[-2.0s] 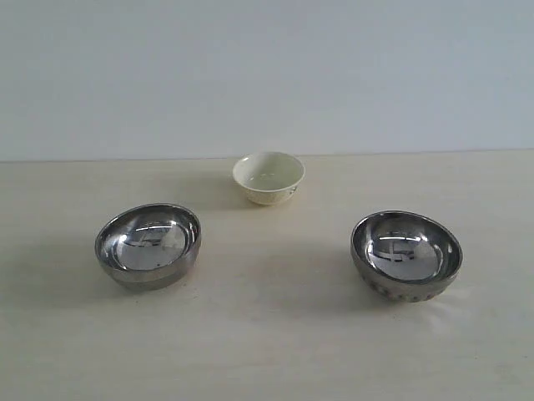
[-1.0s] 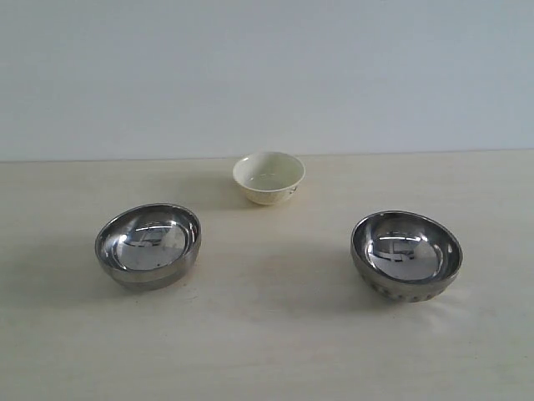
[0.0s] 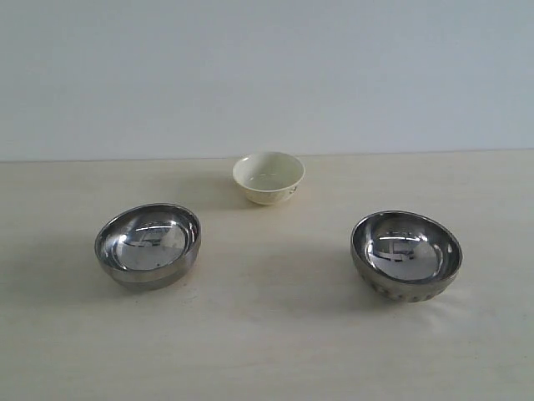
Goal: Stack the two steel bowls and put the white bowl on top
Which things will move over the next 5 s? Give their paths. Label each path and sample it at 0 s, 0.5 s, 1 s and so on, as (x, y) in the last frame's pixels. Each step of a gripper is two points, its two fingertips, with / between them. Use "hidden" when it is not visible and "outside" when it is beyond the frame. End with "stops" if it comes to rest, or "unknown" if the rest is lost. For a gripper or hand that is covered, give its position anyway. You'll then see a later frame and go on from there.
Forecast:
smooth steel bowl: (149, 246) (149, 246) (149, 246) (149, 246) (149, 246) (149, 246) (146, 260) (157, 239) (182, 245) (209, 260) (237, 276)
robot's left gripper: outside outside outside (38, 201)/(80, 190) (87, 234)/(129, 226) (97, 262)/(131, 255) (114, 267)/(117, 267) (116, 238)/(119, 237) (181, 236)/(185, 235) (201, 252)/(205, 252) (206, 281)/(210, 281)

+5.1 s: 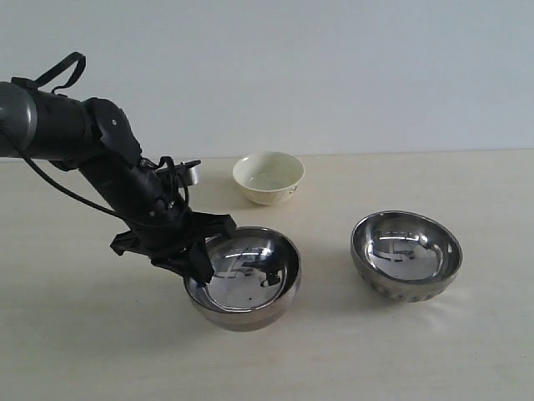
smooth steel bowl: (243, 279) (256, 282) (252, 295) stops
robot's left gripper: (209, 280)/(213, 280) (224, 280)/(227, 280) (217, 295)/(221, 295) (215, 295)/(219, 296) (185, 304)/(225, 306) (147, 252)/(151, 252) (118, 230)/(121, 230) (63, 267)/(66, 267) (58, 270)/(62, 270) outside outside

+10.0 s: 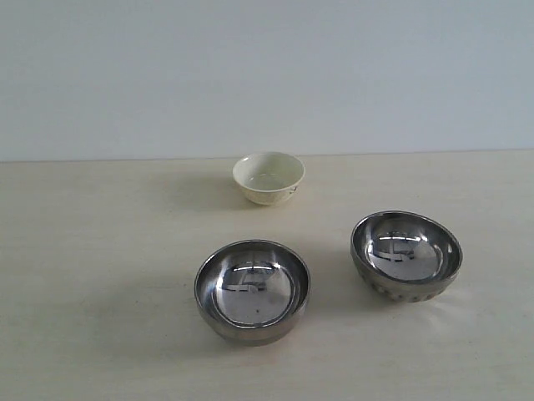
dimpled steel bowl: (406, 256) (406, 256) (406, 256) (406, 256) (406, 256) (406, 256) (407, 255) (411, 243) (418, 215) (338, 206) (273, 242)
robot's right gripper: outside outside outside outside (518, 182)/outside (434, 242)/(470, 248) (436, 263)/(458, 266) (445, 267)/(446, 267) (457, 222)/(459, 222) (375, 207)/(377, 207) (315, 243)/(317, 243)

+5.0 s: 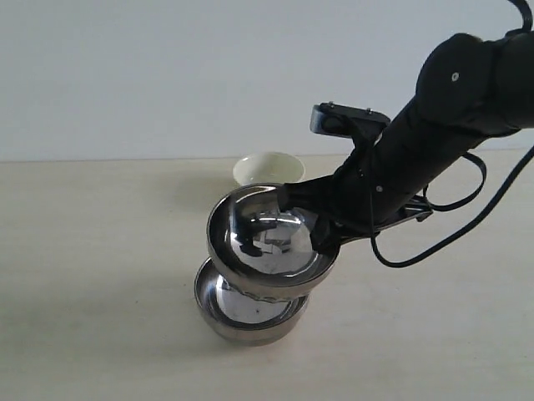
smooth steel bowl: (252, 292) (252, 292) (252, 292) (252, 292) (252, 293) (252, 297) (254, 307) stops
dimpled steel bowl: (273, 242) (253, 236) (255, 248) (255, 260) (249, 277) (251, 286) (255, 290) (254, 293) stops
robot's right gripper: (315, 243)/(317, 243) (296, 242)/(297, 242) (301, 256)/(303, 257) (295, 269)/(297, 269) (290, 273)/(292, 273) (285, 273)/(299, 272) (301, 276)/(302, 276) (284, 284)/(322, 279) (296, 247)/(319, 243) (299, 189)/(324, 186) (297, 158)/(332, 155)

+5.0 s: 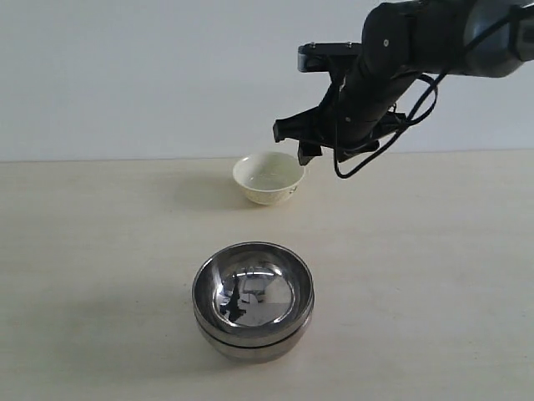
white bowl: (269, 178) (269, 178) (268, 179) (267, 181) (271, 163) (288, 165) (302, 217) (272, 244) (262, 263) (252, 282) (250, 277)
robot's right gripper: (299, 160)/(334, 157) (284, 163)/(314, 162) (283, 181)/(312, 182) (294, 186)/(295, 186) (299, 169)/(300, 169) (325, 149)/(325, 149) (334, 213)/(334, 214) (297, 227)/(297, 227) (284, 252)/(285, 252) (286, 266)/(286, 266) (284, 260)/(284, 260)

